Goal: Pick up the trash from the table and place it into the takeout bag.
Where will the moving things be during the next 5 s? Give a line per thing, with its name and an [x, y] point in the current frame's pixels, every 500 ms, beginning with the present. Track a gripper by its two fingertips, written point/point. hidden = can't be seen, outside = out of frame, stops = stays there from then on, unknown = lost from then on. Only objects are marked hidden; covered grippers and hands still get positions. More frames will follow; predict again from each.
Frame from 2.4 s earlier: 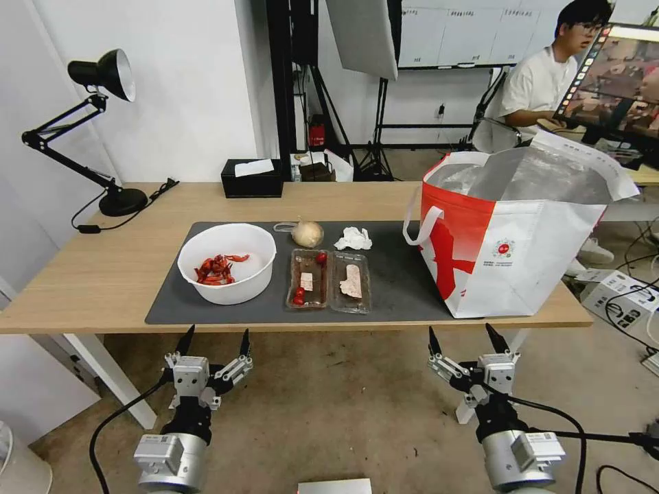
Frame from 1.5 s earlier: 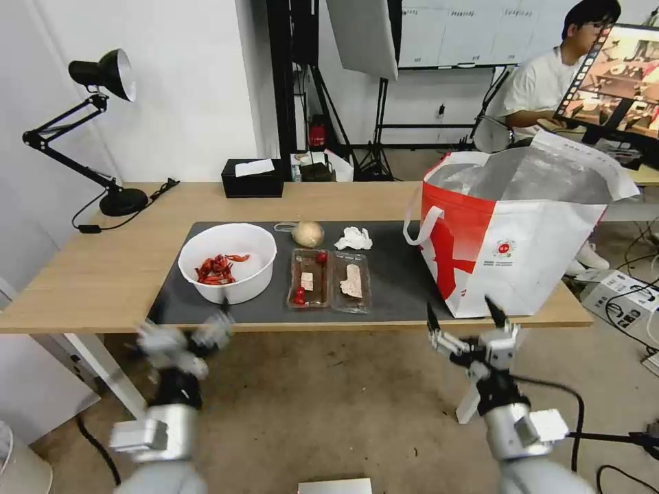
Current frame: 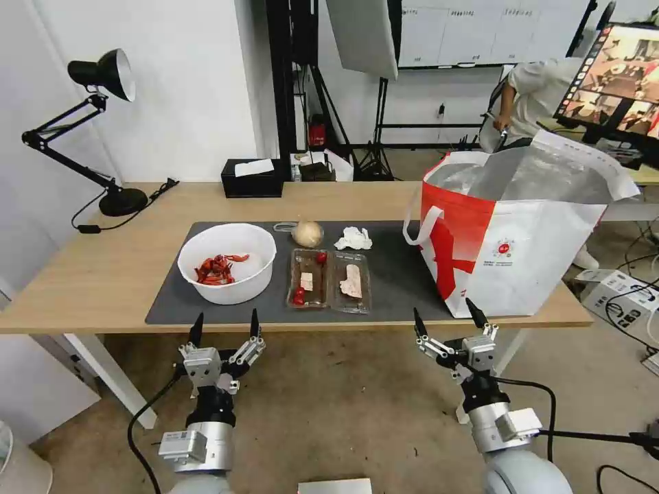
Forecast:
clear plastic clamshell box: [328, 281] [328, 281] [328, 281] [328, 281] [328, 281] [328, 281] [328, 281] [328, 280] [330, 277] [327, 274] [317, 269]
robot's left gripper: [201, 317]/[256, 311] [207, 318]/[261, 313] [203, 320]/[258, 315] [192, 325]/[248, 321] [191, 331]/[246, 326] [191, 332]/[245, 327] [190, 331]/[244, 326] [191, 331]/[244, 326] [190, 331]/[244, 326] [188, 330]/[242, 324] [184, 328]/[239, 322]
robot's right gripper: [468, 302]/[416, 311] [463, 307]/[414, 312] [396, 327]/[376, 298] [358, 314]/[342, 279] [351, 315]/[336, 280] [351, 318]/[337, 282] [352, 317]/[339, 282] [351, 315]/[338, 280] [354, 304]/[340, 269] [364, 281]/[346, 250] [343, 270]/[322, 241]

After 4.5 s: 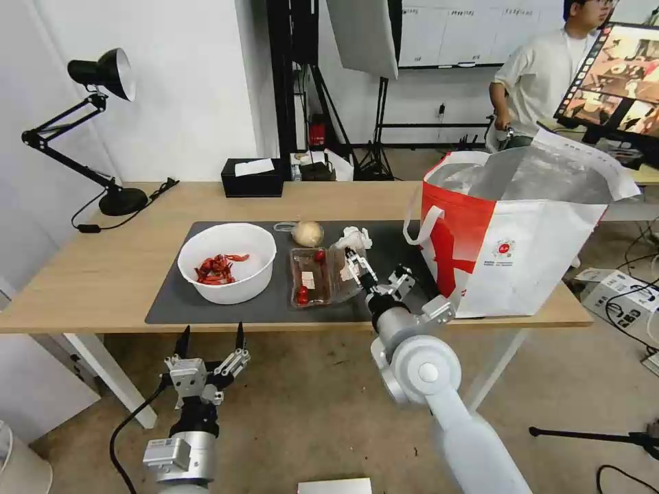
clear plastic clamshell box: [327, 274] [317, 269] [310, 275] stops
robot's left gripper: [188, 330]/[242, 324] [184, 328]/[239, 322] [181, 328]/[236, 322] [178, 325]/[234, 318] [173, 321]/[230, 315] [172, 318]/[230, 312] [173, 318]/[230, 312] [174, 315]/[231, 309] [227, 316]/[263, 301] [266, 308]/[286, 285] [270, 302]/[293, 280]
robot's right gripper: [364, 281]/[346, 250] [343, 270]/[322, 241] [306, 289]/[281, 261] [324, 240]/[292, 224] [307, 211]/[290, 220] [299, 242]/[299, 242] [301, 254]/[301, 254] [297, 233]/[297, 233] [312, 219]/[312, 219] [322, 236]/[322, 236] [327, 220]/[327, 220]

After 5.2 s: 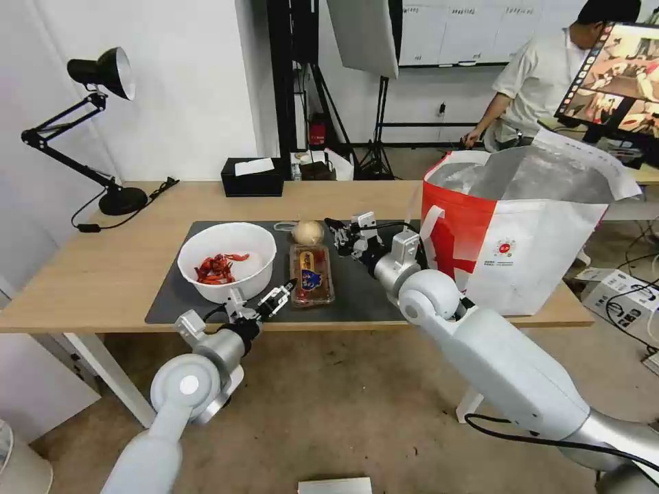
clear plastic clamshell box: [311, 276] [311, 276] [311, 276] [311, 276] [311, 276] [311, 276] [311, 276] [311, 276] [311, 277] [313, 265] [308, 238]
robot's left gripper: [274, 302]/[297, 280] [279, 300]/[301, 277] [278, 299]/[300, 276] [277, 299]/[299, 276] [283, 302]/[304, 278] [287, 300]/[309, 278] [289, 299]/[311, 277] [297, 295]/[309, 283] [301, 291]/[301, 290] [300, 282]/[300, 282] [301, 260]/[301, 260]
robot's right gripper: [327, 222]/[327, 222] [316, 235]/[316, 235] [309, 249]/[308, 249] [307, 253]/[307, 253] [308, 254]/[308, 254] [308, 254]/[308, 254] [308, 254]/[308, 254] [308, 252]/[308, 252] [307, 253]/[307, 253] [325, 233]/[325, 233] [378, 252]/[378, 252]

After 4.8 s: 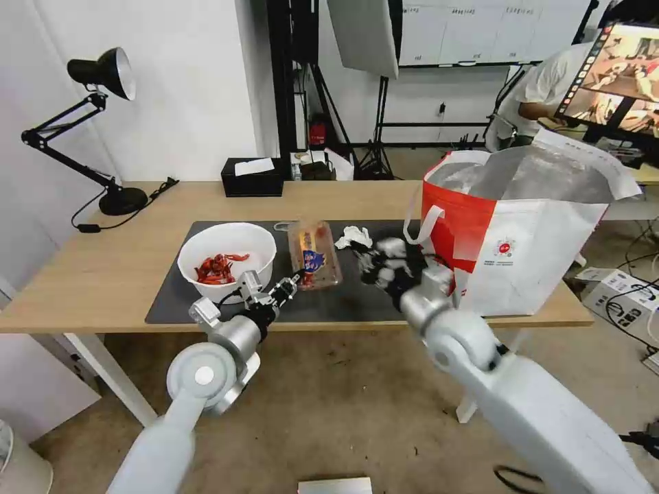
clear plastic clamshell box: [314, 255] [299, 212] [311, 161] [394, 126] [472, 108] [487, 136] hidden hidden hidden hidden hidden
robot's left gripper: [303, 272]/[303, 272] [289, 237]/[289, 237] [295, 186]/[295, 186] [361, 140]/[361, 140] [453, 131]/[453, 131] [463, 155]/[463, 155] [468, 159]/[478, 163] [449, 152]/[489, 162] [357, 160]/[404, 168] [274, 206]/[317, 220] [209, 254]/[259, 265]
robot's right gripper: [349, 242]/[349, 242] [394, 265]/[393, 265] [431, 300]/[415, 304] [442, 335]/[396, 346] [440, 346]/[389, 358] [442, 345]/[392, 357] [443, 346]/[393, 358] [449, 335]/[397, 347] [444, 334]/[393, 347] [437, 330]/[386, 344] [435, 330]/[384, 344]

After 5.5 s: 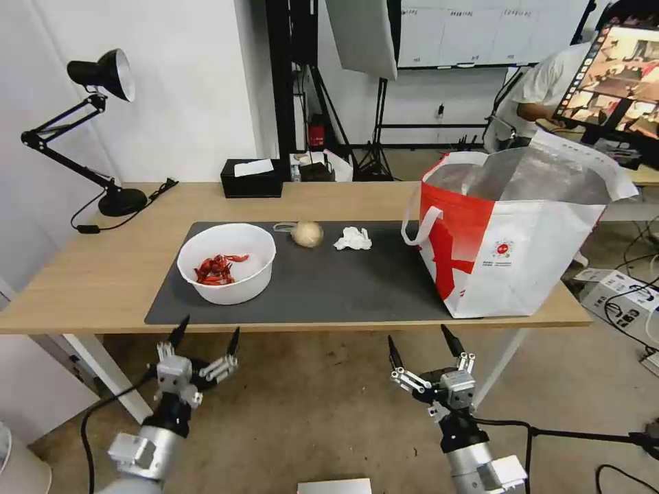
robot's left gripper: [187, 317]/[239, 328] [177, 346]/[228, 352] [176, 345]/[228, 351] [175, 340]/[227, 347] [171, 339]/[224, 345] stops
robot's right gripper: [442, 329]/[390, 340] [440, 341]/[391, 352] [439, 341]/[390, 353] [417, 293]/[368, 312] [388, 256]/[346, 274] [375, 236]/[335, 243] [376, 221]/[339, 225] [376, 226]/[339, 231] [374, 234]/[339, 239] [372, 235]/[338, 238] [372, 240]/[340, 242]

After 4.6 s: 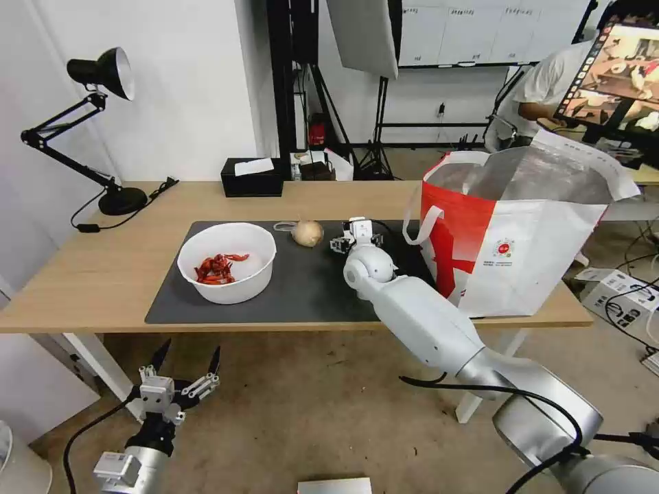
crumpled white tissue: [353, 239] [353, 239] [355, 230] [378, 205] [401, 181] [419, 162] hidden hidden hidden hidden hidden
robot's left gripper: [169, 343]/[220, 349] [170, 342]/[221, 347] [172, 341]/[223, 348] [175, 342]/[226, 349] [175, 345]/[226, 350] [177, 345]/[229, 350] stops
robot's right gripper: [373, 235]/[339, 238] [369, 241]/[340, 243] [360, 243]/[349, 244] [362, 230]/[362, 230] [364, 209]/[364, 209] [439, 147]/[439, 147] [495, 134]/[491, 133] [512, 144]/[478, 140] [523, 153]/[465, 147] [425, 180]/[378, 192] [417, 256]/[373, 278]

